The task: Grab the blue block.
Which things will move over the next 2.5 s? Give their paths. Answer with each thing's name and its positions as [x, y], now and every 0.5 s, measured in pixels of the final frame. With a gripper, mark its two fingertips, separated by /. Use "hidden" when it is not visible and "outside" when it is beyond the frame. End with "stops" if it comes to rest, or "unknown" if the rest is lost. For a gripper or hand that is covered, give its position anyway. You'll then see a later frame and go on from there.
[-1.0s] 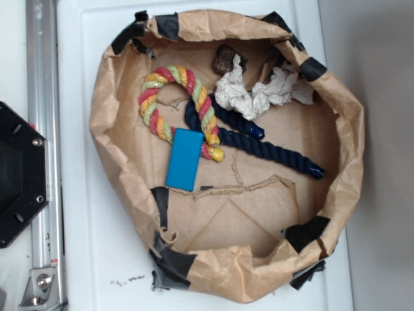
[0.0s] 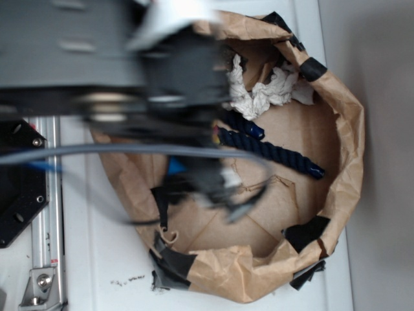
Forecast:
robot's right gripper: [170, 124]/[215, 188] [212, 136]/[262, 175] [166, 144]/[209, 183] [158, 160]/[198, 199] [179, 164]/[218, 201] [194, 158]/[222, 191]

